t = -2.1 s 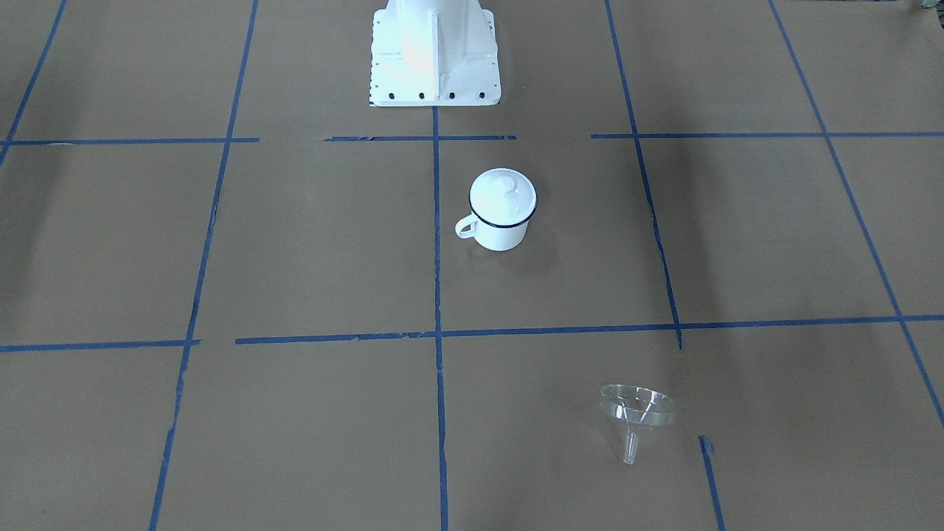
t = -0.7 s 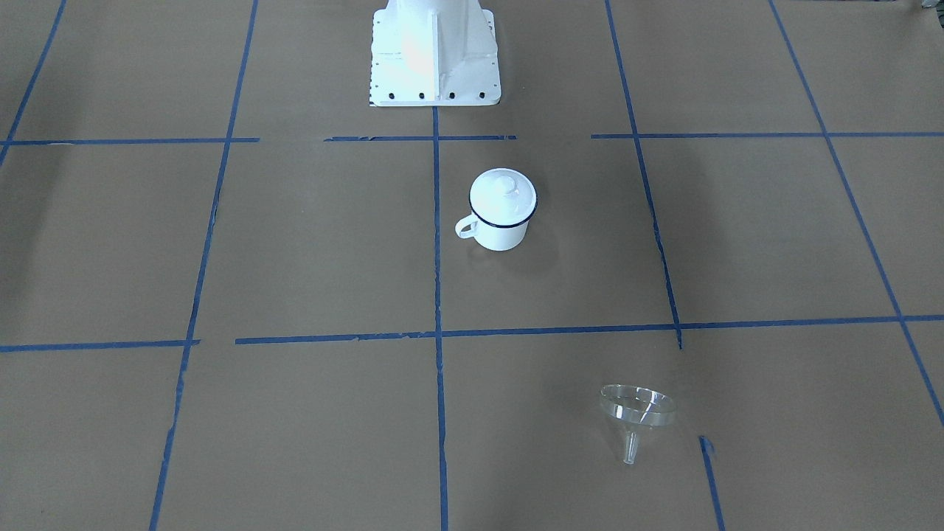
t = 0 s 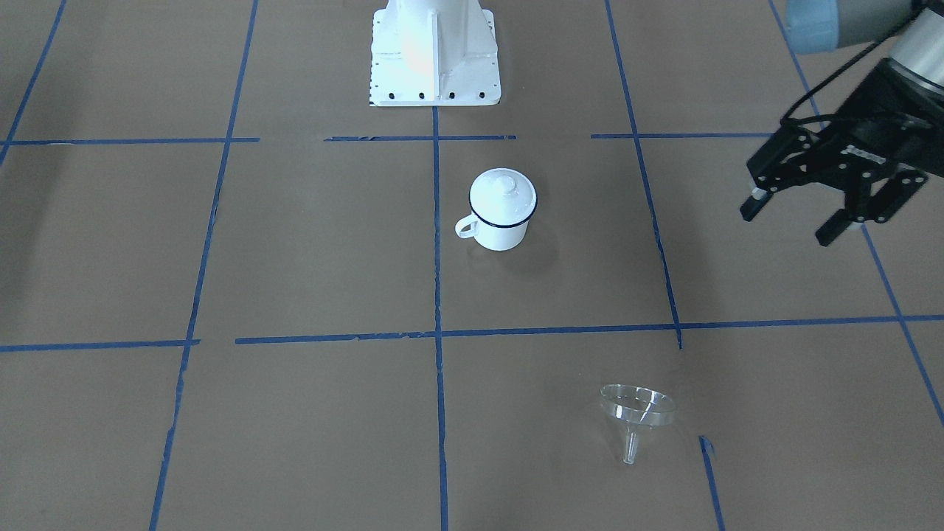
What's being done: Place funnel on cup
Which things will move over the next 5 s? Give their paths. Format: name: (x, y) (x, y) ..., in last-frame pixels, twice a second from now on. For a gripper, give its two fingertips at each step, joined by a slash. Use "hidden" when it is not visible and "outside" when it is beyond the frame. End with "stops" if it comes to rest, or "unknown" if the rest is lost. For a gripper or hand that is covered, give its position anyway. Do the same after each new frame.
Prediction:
white round lid: (503, 195) (503, 195) (503, 195) (503, 195) (503, 195) (503, 195) (503, 195) (509, 194) (543, 191) (577, 188) (597, 196)
robot's left gripper: (814, 243)/(745, 219) (629, 193)/(571, 181) (568, 181)/(511, 183) (545, 194)/(492, 202) (534, 192)/(482, 201) (529, 190)/(477, 199) (529, 190)/(479, 199) (519, 191)/(493, 195) (517, 180)/(497, 183) (572, 168)/(550, 169) (618, 206)/(598, 205)

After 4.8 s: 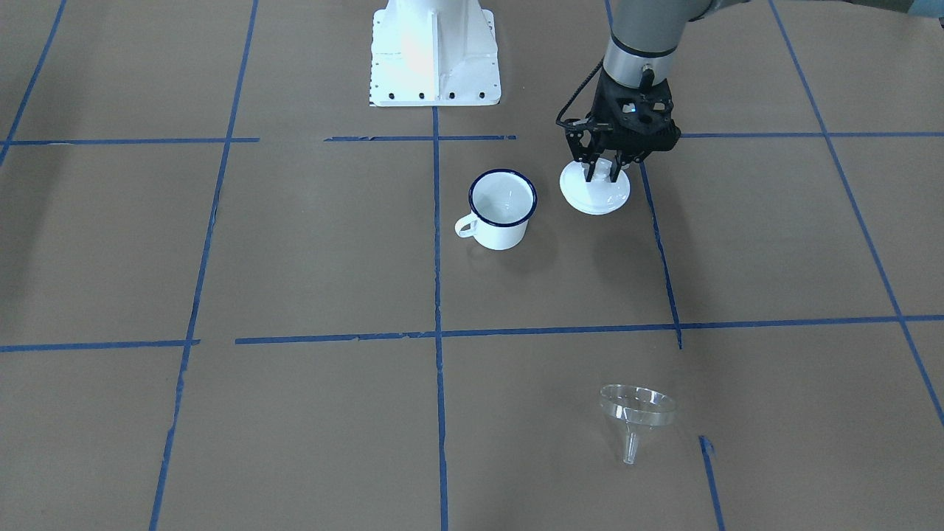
white round lid: (594, 186) (599, 207) (604, 228) (606, 236) stops
robot's left gripper: (608, 181)/(587, 181) (619, 226)/(600, 225) (620, 233)/(601, 232) (619, 234)/(601, 233) (622, 234)/(597, 233) (622, 222)/(571, 227) (604, 252)/(575, 270) (603, 331)/(603, 359) (635, 382)/(643, 413) (650, 402)/(659, 428) (643, 411)/(651, 437)

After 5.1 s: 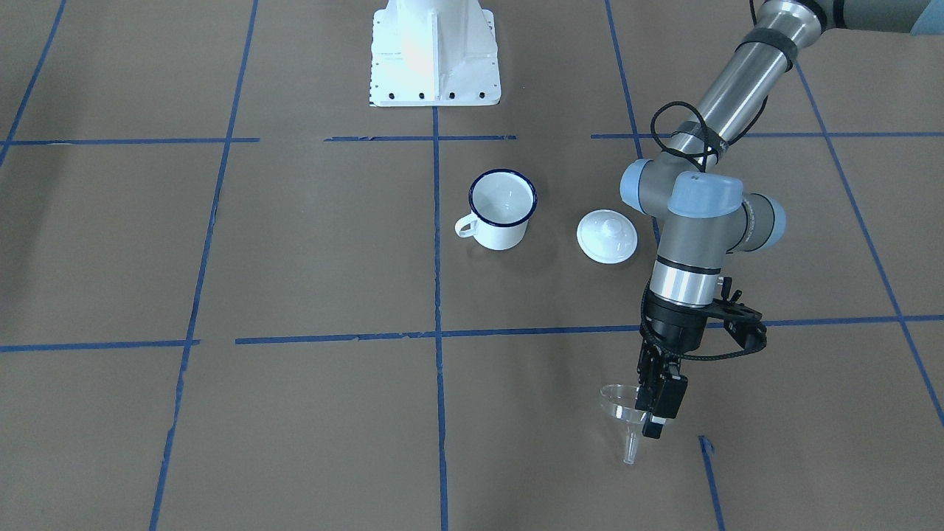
clear funnel: (636, 414) (630, 423) (622, 428) (614, 429) (611, 431) (608, 432) (605, 430) (601, 427) (593, 401) (569, 315) (546, 228)
robot's left gripper: (643, 412)/(651, 437) (642, 421)/(644, 431) (635, 421)/(635, 422) (639, 420)/(641, 425) (613, 417)/(637, 453) (611, 419)/(638, 456) (615, 426)/(639, 457) (624, 441)/(632, 452) (620, 443)/(621, 445) (580, 382)/(581, 384) (538, 254)/(537, 255)

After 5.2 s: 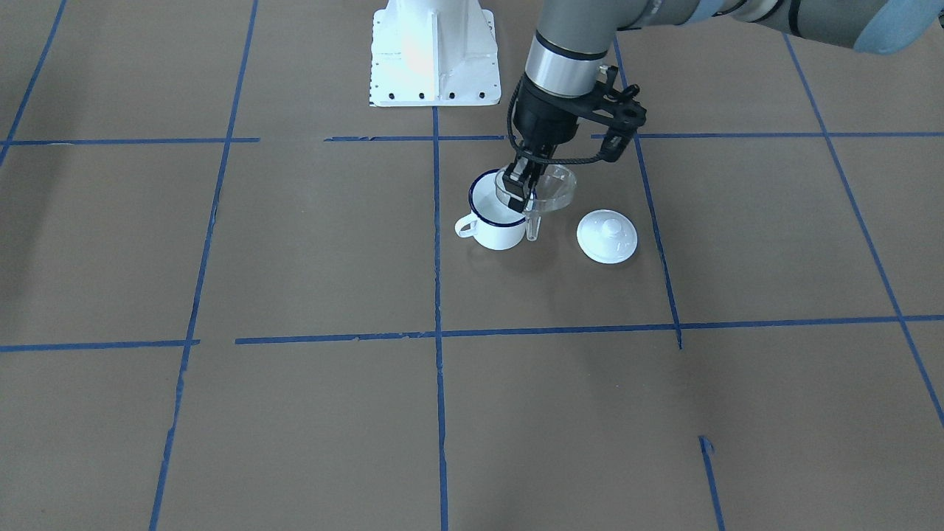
clear funnel: (537, 193) (524, 183) (512, 173) (507, 178) (506, 190) stops
robot's left gripper: (517, 209)/(515, 210) (489, 161)/(487, 162) (479, 170)/(477, 171) (481, 184)/(478, 184) (480, 195)/(478, 196) (481, 204)/(476, 206) (523, 189)/(475, 200) (686, 208)/(625, 201) (936, 227)/(874, 218) outside outside

